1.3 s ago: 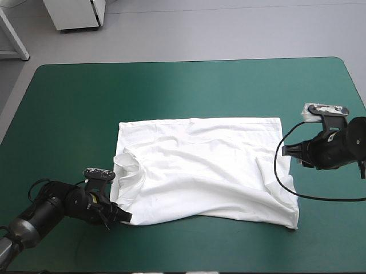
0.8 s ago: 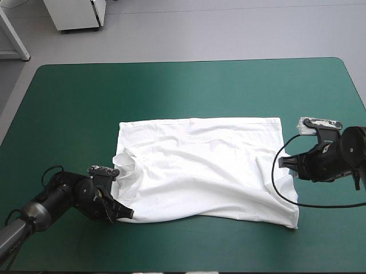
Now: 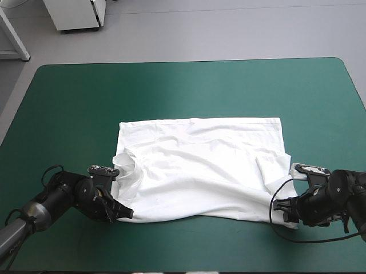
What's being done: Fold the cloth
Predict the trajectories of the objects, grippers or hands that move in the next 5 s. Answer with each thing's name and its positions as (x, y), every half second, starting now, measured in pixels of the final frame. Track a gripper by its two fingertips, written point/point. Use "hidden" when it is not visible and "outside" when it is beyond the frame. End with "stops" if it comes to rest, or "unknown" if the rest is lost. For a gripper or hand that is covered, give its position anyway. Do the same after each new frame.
white cloth garment: (205, 170) (204, 169) (203, 168) (202, 166) (203, 147) (203, 139) stops
left gripper: (122, 219)/(119, 215) (124, 213)/(121, 209) (126, 207)/(124, 203) (128, 200)/(126, 196) (130, 150)/(128, 146) (136, 125)/(134, 121) (143, 117)/(140, 113) (147, 112)/(141, 107) (152, 107)/(142, 102) (179, 119)/(168, 113) (203, 138)/(193, 134)
right gripper: (285, 220)/(281, 207) (285, 212)/(282, 202) (285, 204)/(283, 197) (285, 196)/(284, 191) (282, 144)/(281, 140) (273, 118)/(272, 114) (268, 111)/(267, 107) (269, 110)/(266, 104) (269, 108)/(266, 101) (270, 109)/(267, 101) (272, 110)/(268, 102)

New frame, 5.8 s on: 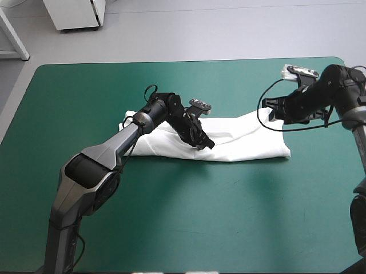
white cloth garment: (204, 138) (204, 138) (204, 137) (200, 135) (196, 132) (189, 129) (182, 127) (182, 126) (171, 131) (159, 136) (157, 137)
left gripper: (209, 147)/(199, 148) (210, 147)/(199, 148) (210, 147)/(200, 148) (210, 147)/(200, 148) (210, 147)/(200, 148) (210, 147)/(200, 147) (200, 139)/(189, 137) (157, 132)/(145, 123) (122, 176)/(114, 157) (107, 209)/(104, 186) (109, 210)/(108, 187)
right gripper: (272, 121)/(269, 111) (276, 136)/(275, 121) (268, 140)/(269, 123) (259, 132)/(260, 118) (251, 119)/(252, 110) (236, 110)/(236, 103) (224, 105)/(224, 99) (222, 104)/(222, 98) (184, 116)/(184, 111) (143, 131)/(141, 127) (131, 137)/(131, 130)

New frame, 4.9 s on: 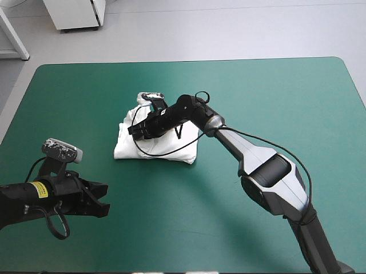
white cloth garment: (157, 137) (157, 138) (156, 138) (156, 138) (156, 139) (156, 139) (155, 138) (169, 135) (211, 128) (255, 120) (313, 122)
left gripper: (109, 210)/(108, 187) (109, 210)/(108, 187) (109, 210)/(108, 186) (109, 209)/(108, 186) (109, 209)/(108, 185) (109, 209)/(108, 184) (109, 207)/(108, 182) (109, 204)/(108, 179) stops
right gripper: (134, 137)/(133, 132) (123, 139)/(128, 125) (142, 129)/(144, 116) (162, 120)/(162, 107) (182, 110)/(179, 99) (191, 145)/(187, 133) (188, 147)/(187, 137) (205, 141)/(203, 136) (245, 131)/(244, 126) (290, 122)/(288, 117) (351, 128)/(349, 123)

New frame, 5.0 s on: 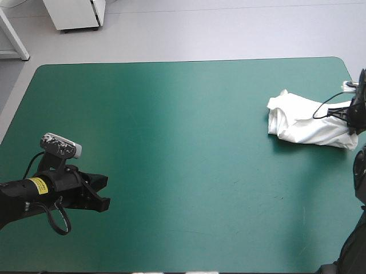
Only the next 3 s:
white cloth garment: (313, 122) (334, 125) stops
left gripper: (109, 203)/(108, 179) (110, 204)/(109, 179) (110, 204)/(109, 179) (110, 205)/(109, 180) (110, 206)/(109, 180) (109, 208)/(109, 181) (108, 214)/(108, 187)
right gripper: (351, 128)/(349, 123) (365, 134)/(365, 129) outside outside (350, 126)/(341, 109) (298, 202)/(302, 169) (287, 249)/(287, 201)

